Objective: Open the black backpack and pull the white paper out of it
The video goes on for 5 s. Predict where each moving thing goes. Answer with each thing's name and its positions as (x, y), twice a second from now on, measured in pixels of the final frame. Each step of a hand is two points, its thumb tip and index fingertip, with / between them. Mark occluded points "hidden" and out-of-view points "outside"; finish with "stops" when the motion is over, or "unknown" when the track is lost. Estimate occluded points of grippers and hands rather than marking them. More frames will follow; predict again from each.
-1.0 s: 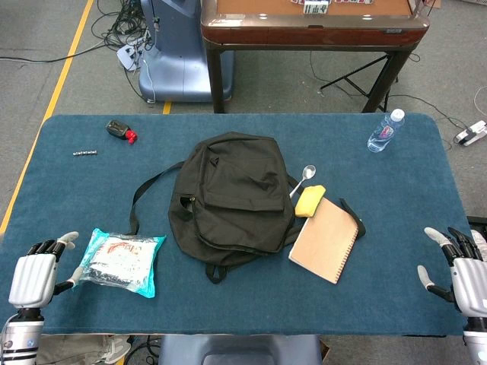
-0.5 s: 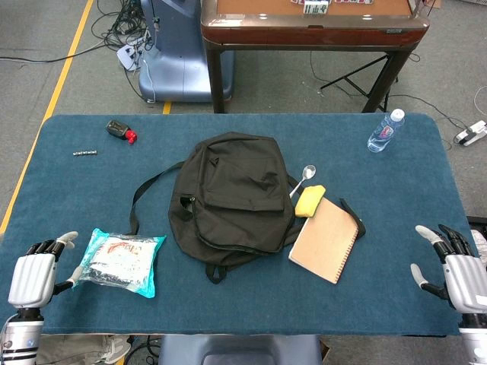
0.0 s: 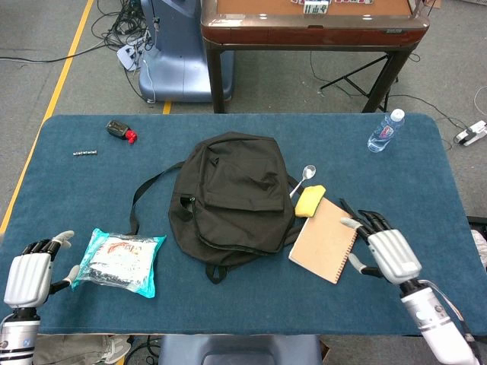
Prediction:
left robot hand: (78, 267)/(73, 233) (77, 268)/(72, 233) (81, 268)/(77, 233) (83, 266)/(80, 232) (88, 258)/(87, 225) (121, 244)/(126, 216) (175, 237)/(187, 216) (199, 233)/(214, 216) (201, 229)/(218, 213) (197, 227)/(215, 210) (196, 226)/(214, 207)
right robot hand: (351, 255)/(341, 220) (281, 262)/(266, 213) (255, 258)/(239, 210) (263, 242)/(248, 195) (261, 222)/(250, 192) (260, 200)/(254, 191) (272, 185)/(267, 176) (276, 179)/(272, 171) (277, 174)/(274, 165) stops

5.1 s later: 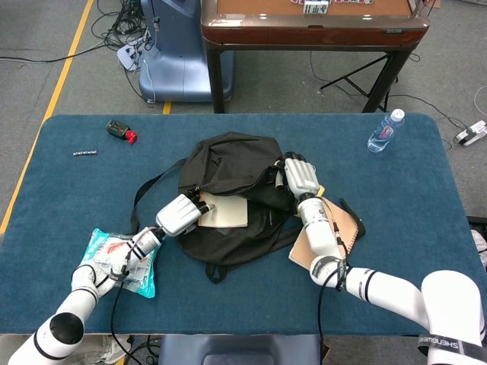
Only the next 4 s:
white paper booklet: (223, 207) (224, 206) (228, 204) (226, 207) (206, 213) (156, 206) (144, 190) (180, 192) (191, 221)
left robot hand: (196, 226)/(214, 207) (204, 225)/(221, 203) (210, 221)/(223, 201) (208, 216)/(216, 203) (186, 218)/(191, 210) (133, 213)/(139, 204) (123, 197)/(128, 188) (165, 196)/(169, 186) (183, 245)/(199, 202)
right robot hand: (279, 171)/(275, 163) (281, 171)/(278, 163) (283, 171)/(280, 162) (284, 172)/(281, 164) (280, 183)/(276, 174) (269, 217)/(256, 200) (285, 233)/(269, 198) (323, 221)/(310, 183) (343, 216)/(335, 177)

